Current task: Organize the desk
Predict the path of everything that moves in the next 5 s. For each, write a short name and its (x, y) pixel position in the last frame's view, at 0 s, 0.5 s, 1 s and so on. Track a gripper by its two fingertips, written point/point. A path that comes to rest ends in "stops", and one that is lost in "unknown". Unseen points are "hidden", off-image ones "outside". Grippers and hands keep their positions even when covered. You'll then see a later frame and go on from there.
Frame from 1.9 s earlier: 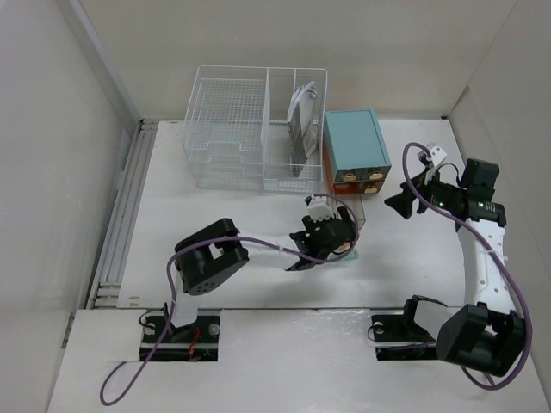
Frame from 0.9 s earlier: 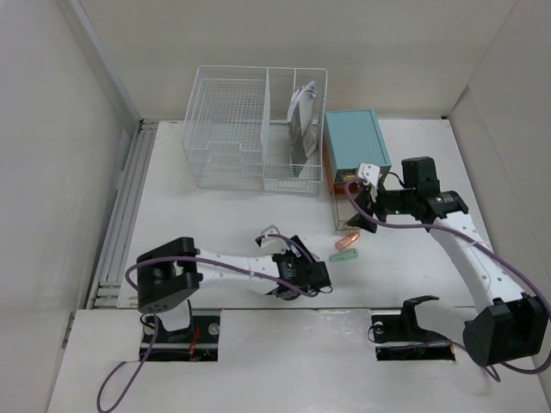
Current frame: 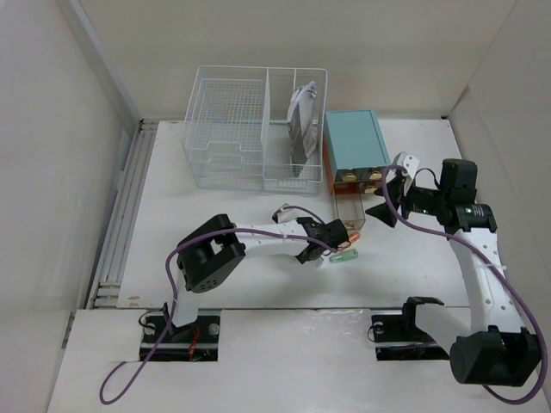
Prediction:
left clear drawer with gold knob: (349, 212) (349, 212) (349, 212) (349, 212) (351, 213) (352, 213) (352, 211) (348, 201) (345, 189) stops
orange translucent highlighter: (347, 241) (347, 241) (347, 241) (347, 241) (347, 241) (347, 241) hidden (334, 224) stops
pale purple highlighter: (315, 256) hidden hidden hidden (349, 213) hidden hidden hidden hidden hidden hidden
robot's left gripper: (302, 253)/(310, 247) (314, 240)/(324, 235) (328, 199)/(338, 197) (345, 196)/(355, 195) (338, 192)/(357, 192) (351, 219)/(354, 220) (349, 243)/(353, 244) (337, 216)/(342, 216) (335, 203)/(341, 203) (332, 194)/(337, 193) (327, 209)/(337, 208)
robot's right gripper: (365, 209)/(373, 192) (374, 205)/(384, 188) (389, 194)/(405, 180) (392, 193)/(407, 180) (392, 194)/(407, 180) (407, 184)/(407, 184) (393, 189)/(401, 184) (386, 190)/(395, 190) (374, 190)/(383, 194) (365, 191)/(374, 197) (363, 186)/(372, 193)

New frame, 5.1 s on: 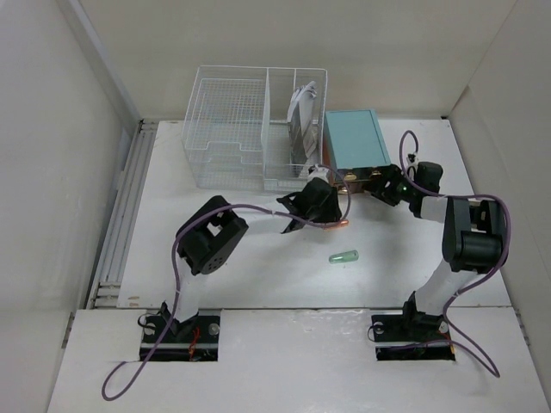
right clear drawer with gold knob: (368, 182) (369, 186) (372, 197) (373, 201) stops
orange translucent highlighter: (334, 224) (334, 224) (335, 224) (336, 224) hidden (345, 217) (382, 182) (379, 189) (376, 201) (372, 203) hidden
robot's left gripper: (328, 214)/(341, 214) (325, 218)/(342, 221) (314, 219)/(332, 225) (319, 219)/(335, 228) (328, 220)/(338, 229) (330, 225)/(335, 231) (372, 186)/(379, 191) (369, 194)/(375, 198) (364, 189)/(378, 199) (353, 201)/(356, 203) (285, 240)/(300, 243)
robot's right gripper: (363, 185)/(371, 192) (366, 189)/(372, 194) (371, 211)/(377, 215) (365, 219)/(374, 223) (369, 205)/(375, 205) (378, 198)/(385, 190) (394, 202)/(404, 193) (410, 202)/(422, 191) (408, 208)/(420, 197) (389, 229)/(393, 209) (348, 249)/(344, 229)

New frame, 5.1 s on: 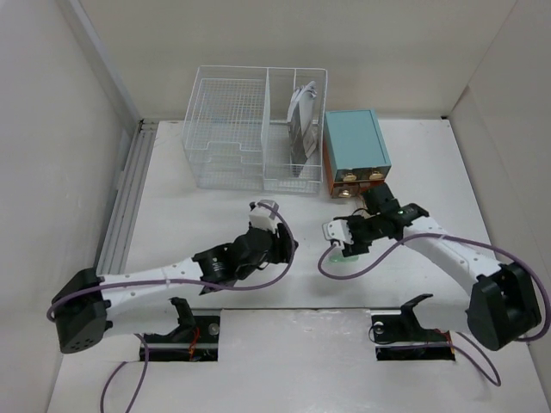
right clear drawer with gold knob: (374, 202) (374, 202) (374, 202) (374, 202) (374, 202) (374, 202) (372, 201) (371, 196) (370, 190) stops
orange translucent highlighter: hidden (371, 202) (371, 202) (371, 202) hidden (369, 203) (368, 202) hidden hidden (366, 190) (366, 190)
green translucent highlighter: (343, 256) hidden hidden hidden hidden (377, 197) (375, 197) hidden hidden hidden hidden
robot's left gripper: (281, 239)/(296, 242) (273, 238)/(288, 240) (269, 240)/(283, 241) (268, 242)/(282, 243) (270, 243)/(284, 245) (270, 243)/(284, 245) (272, 244)/(286, 246) (273, 245)/(287, 246) (274, 245)/(288, 246) (282, 241)/(297, 243) (285, 239)/(299, 242)
robot's right gripper: (343, 250)/(338, 233) (342, 260)/(338, 248) (342, 259)/(341, 257) (355, 208)/(355, 205) (370, 193)/(376, 184) (382, 189)/(382, 189) (379, 221)/(379, 221) (374, 211)/(374, 211) (382, 197)/(382, 197) (373, 201)/(373, 201) (372, 207)/(372, 207)

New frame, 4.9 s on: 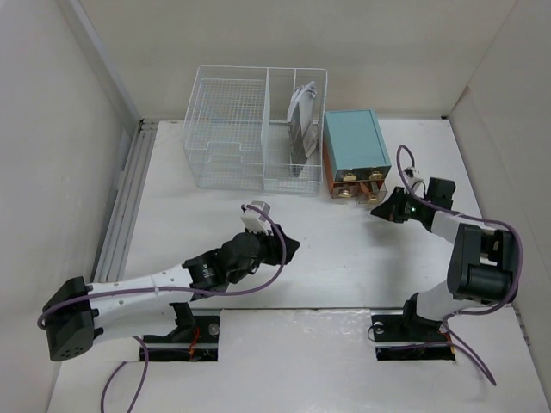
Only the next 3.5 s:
robot's left gripper: (284, 239)/(298, 242) (291, 241)/(317, 246) (332, 231)/(337, 233) (353, 217)/(356, 218) (348, 196)/(350, 197) (339, 194)/(341, 194) (347, 219)/(378, 228) (300, 174)/(336, 182)
robot's right gripper: (371, 211)/(371, 211) (368, 190)/(368, 190) (368, 186)/(369, 187) (406, 166)/(406, 166) (417, 170)/(417, 170) (416, 172)/(416, 172) (410, 175)/(426, 170) (430, 165)/(464, 161)

